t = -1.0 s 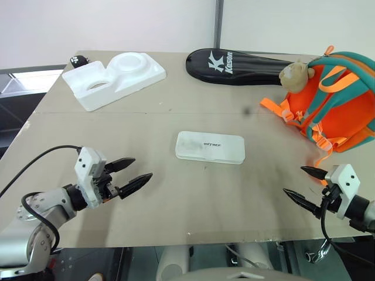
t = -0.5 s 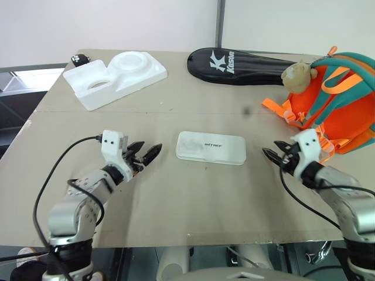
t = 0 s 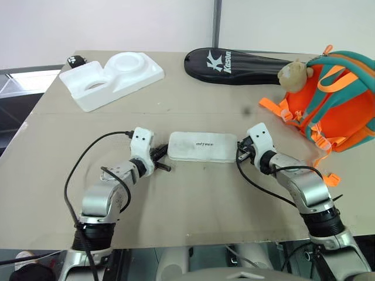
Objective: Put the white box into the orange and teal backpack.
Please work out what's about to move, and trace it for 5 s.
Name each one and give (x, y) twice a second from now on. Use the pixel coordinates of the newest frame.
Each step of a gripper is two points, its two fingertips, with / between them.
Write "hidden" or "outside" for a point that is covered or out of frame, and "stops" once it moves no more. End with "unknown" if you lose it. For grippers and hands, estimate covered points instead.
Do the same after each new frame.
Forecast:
white box: (203, 147) (202, 167) (202, 167) (198, 170) (209, 167) (206, 166) (204, 165) (199, 150) (202, 140) (190, 129) (161, 112)
orange and teal backpack: (339, 102) (339, 102) (339, 102) (339, 102) (339, 102) (339, 102) (339, 102) (339, 102) (339, 100) (323, 96) (280, 93)
tan plush keychain: (295, 77) (295, 77) (295, 77) (295, 77) (295, 77) (295, 77) (295, 77) (295, 77) (296, 75) (279, 66) (229, 51)
left gripper: (169, 145)/(171, 146) (157, 174)/(166, 179) (157, 174)/(159, 173) (175, 170)/(178, 166) (180, 167)/(184, 162) (185, 168)/(189, 163) (192, 170)/(195, 165) (192, 158)/(195, 153) (194, 149)/(197, 144) (184, 138)/(186, 133) (159, 120)/(160, 116)
right gripper: (236, 142)/(234, 146) (238, 157)/(236, 160) (240, 150)/(238, 153) (233, 153)/(231, 156) (244, 152)/(243, 155) (243, 150)/(241, 153) (241, 148)/(239, 151) (288, 123)/(270, 133) (321, 102)/(315, 107) (307, 75)/(301, 83) (260, 62)/(255, 65)

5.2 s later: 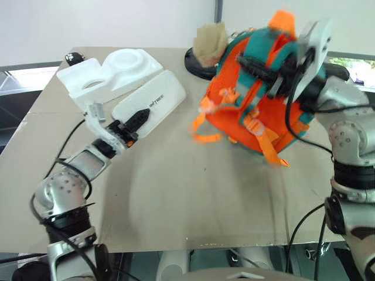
white box: (149, 105) (143, 114) (161, 115) (172, 113) (215, 111) (240, 105) (240, 105) (238, 105) hidden hidden hidden
orange and teal backpack: (262, 91) (257, 113) (260, 120) (261, 116) (261, 115) (260, 113) (258, 111) (257, 108) (252, 102) (247, 96) (245, 94)
tan plush keychain: (210, 45) (202, 106) (217, 139) (218, 138) (215, 140) (215, 130) (218, 123) (219, 122) (200, 127) (182, 131) (178, 132)
left gripper: (149, 114)/(150, 109) (141, 122)/(144, 120) (154, 121)/(159, 124) (163, 117)/(167, 124) (207, 114)/(209, 126) (199, 113)/(201, 124) (198, 119)/(202, 123) (215, 122)/(218, 119) (196, 127)/(199, 123) (177, 132)/(180, 127) (174, 132)/(177, 128)
right gripper: (241, 57)/(237, 59) (245, 126)/(242, 126) (255, 133)/(251, 133) (250, 125)/(246, 126) (243, 125)/(239, 126) (244, 121)/(240, 122) (245, 117)/(241, 117) (249, 111)/(246, 111) (262, 101)/(259, 103) (274, 92)/(271, 94) (278, 88)/(276, 91)

